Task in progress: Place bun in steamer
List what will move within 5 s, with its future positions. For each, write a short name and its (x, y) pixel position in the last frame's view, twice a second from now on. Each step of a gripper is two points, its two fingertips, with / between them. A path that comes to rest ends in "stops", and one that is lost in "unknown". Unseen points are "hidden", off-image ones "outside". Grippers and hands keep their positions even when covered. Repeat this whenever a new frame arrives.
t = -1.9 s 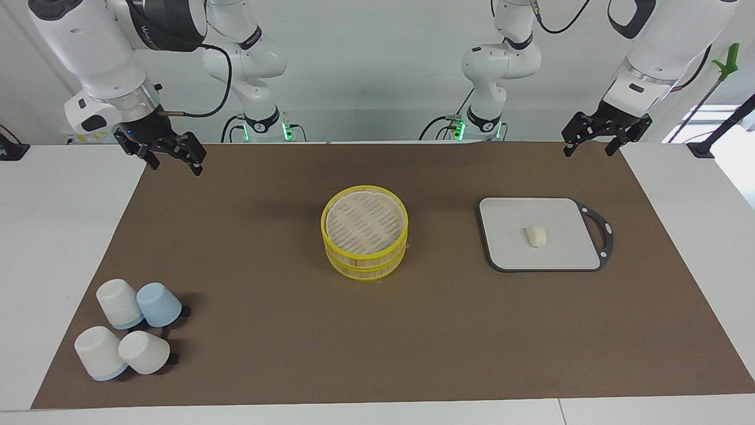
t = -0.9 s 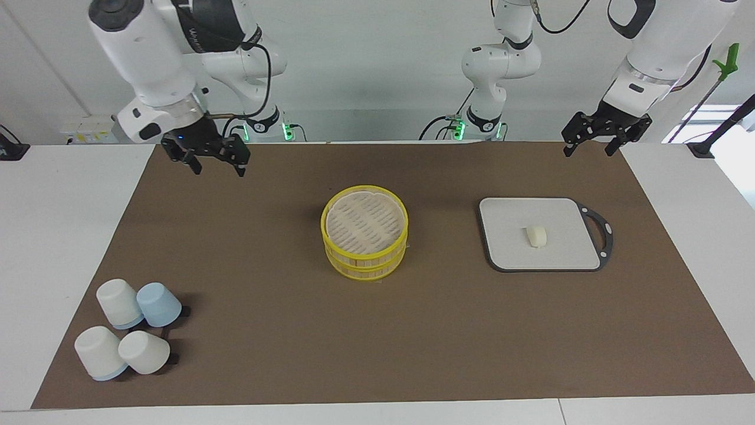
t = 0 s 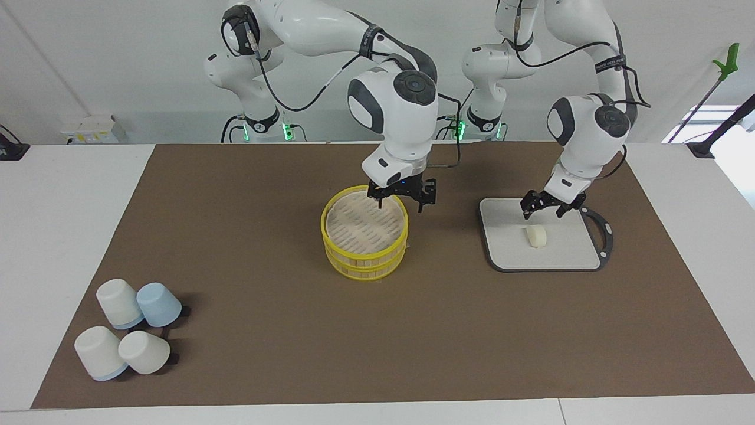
yellow-rimmed bamboo steamer lid: (365, 226) (365, 226) (365, 226) (365, 226) (363, 224) (362, 224) (332, 222) (223, 229) (181, 237) (187, 236) (197, 235)
small white bun: (536, 236) (536, 236) (536, 236) (536, 236) (539, 237) (545, 231) (513, 217) (393, 219) (374, 234) stops
robot's left gripper: (524, 227)/(553, 225) (524, 236)/(546, 234) (529, 237)/(545, 236) (530, 237)/(549, 236) (536, 238)/(540, 238) (541, 228)/(545, 227) (488, 217)/(492, 216) (386, 220)/(390, 219) (367, 238)/(376, 235) (358, 238)/(387, 229) (436, 213)/(468, 202)
robot's right gripper: (391, 216)/(426, 219) (387, 212)/(420, 212) (391, 220)/(415, 218) (394, 220)/(410, 218) (399, 219)/(406, 219) (399, 217)/(402, 217) (354, 221)/(357, 221) (267, 217)/(271, 217) (232, 220)/(236, 219) (237, 218)/(240, 217) (249, 219)/(253, 218)

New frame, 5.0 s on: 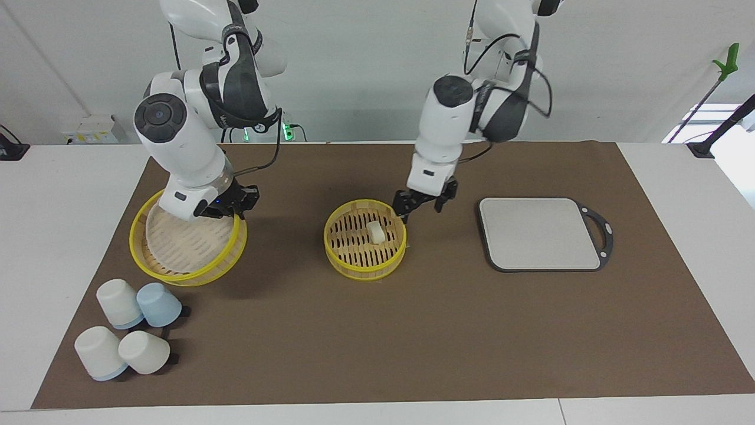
yellow-rimmed bamboo steamer lid: (188, 236) (284, 226) (355, 223) (363, 223) stops
robot's left gripper: (421, 218)/(452, 207) (535, 179)/(571, 173) (559, 172)/(595, 167) (558, 167)/(595, 162) (558, 163)/(596, 159) stops
robot's right gripper: (243, 219)/(247, 218) (367, 204)/(370, 204) (397, 222)/(400, 221) (404, 222)/(407, 222) (403, 227)/(407, 227) (402, 225)/(405, 225) (403, 225)/(406, 225) (403, 225)/(406, 225) (404, 226)/(407, 225) (404, 227)/(408, 226) (390, 225)/(419, 223)

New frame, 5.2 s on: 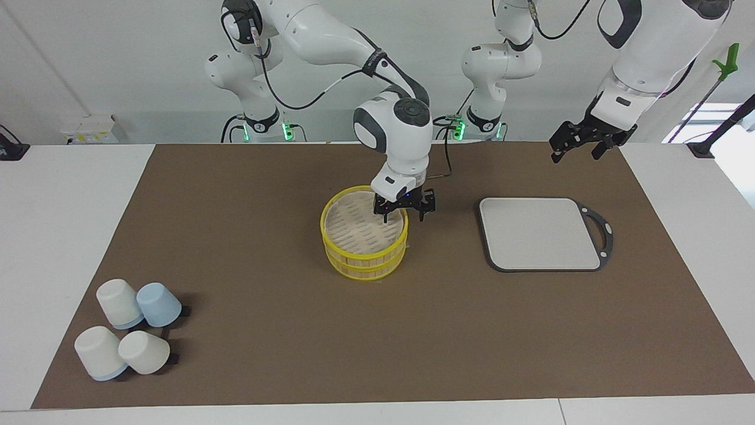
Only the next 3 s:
robot's right gripper: (387, 222)/(420, 221) (325, 214)/(362, 218) (208, 189)/(248, 193) (195, 172)/(234, 177) (173, 180)/(213, 183) (174, 183)/(214, 185) (174, 166)/(214, 169)

